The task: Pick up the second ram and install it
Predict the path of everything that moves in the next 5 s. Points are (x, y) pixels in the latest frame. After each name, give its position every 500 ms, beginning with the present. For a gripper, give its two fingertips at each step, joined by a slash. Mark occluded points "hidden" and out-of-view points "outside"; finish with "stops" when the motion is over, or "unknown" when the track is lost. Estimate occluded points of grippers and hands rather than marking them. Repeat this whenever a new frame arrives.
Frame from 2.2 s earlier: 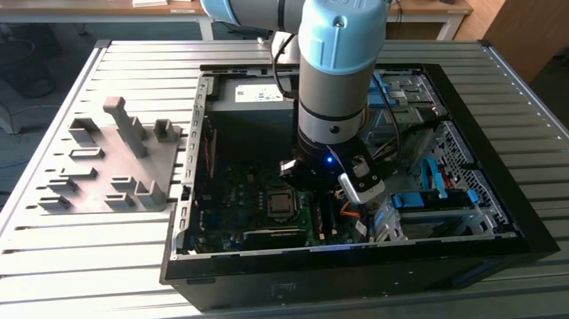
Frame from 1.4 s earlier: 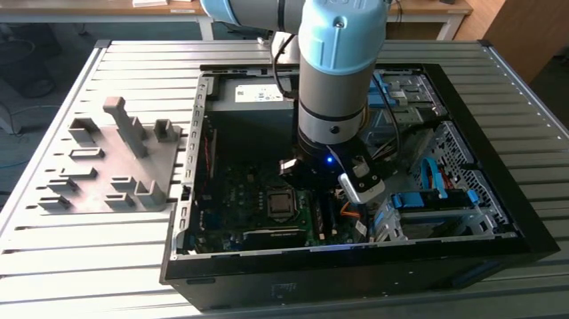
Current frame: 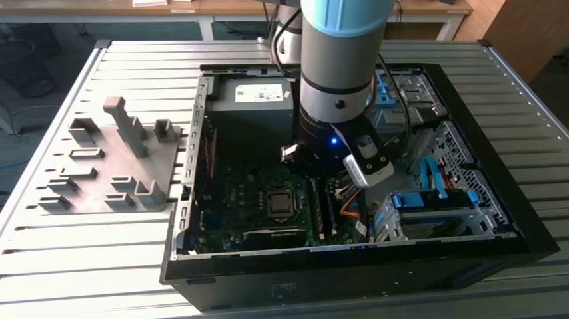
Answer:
gripper: (322, 189)/(318, 189) (321, 188)/(321, 188) (321, 186)/(321, 186) (322, 182)/(322, 182) (322, 182)/(322, 182) (322, 182)/(322, 182) (322, 182)/(322, 182) (320, 176)/(320, 176) (318, 171)/(318, 171) (316, 167)/(316, 167) (314, 167)/(314, 167)

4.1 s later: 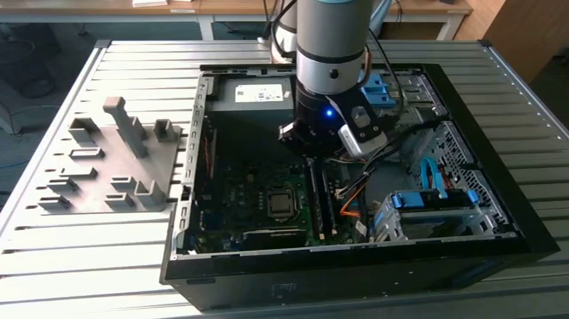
gripper: (318, 170)/(317, 170) (316, 167)/(316, 167) (314, 167)/(314, 167) (314, 170)/(314, 170) (313, 172)/(313, 172) (314, 168)/(314, 168) (315, 168)/(315, 168) (316, 178)/(316, 178) (318, 191)/(318, 191) (318, 198)/(318, 198) (319, 205)/(319, 205)

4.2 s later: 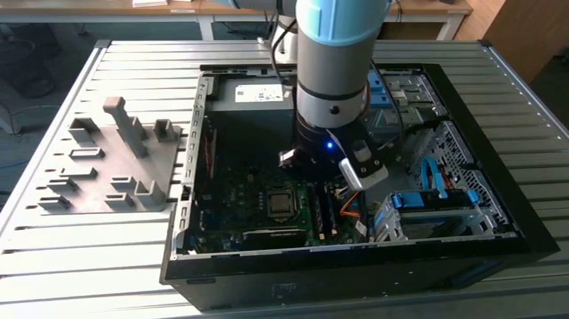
gripper: (318, 194)/(318, 194) (319, 201)/(318, 201) (320, 208)/(319, 208) (320, 214)/(320, 214) (320, 218)/(320, 218) (321, 219)/(320, 219) (321, 219)/(320, 219) (322, 216)/(322, 216) (321, 208)/(321, 208) (319, 196)/(319, 196) (318, 185)/(318, 185)

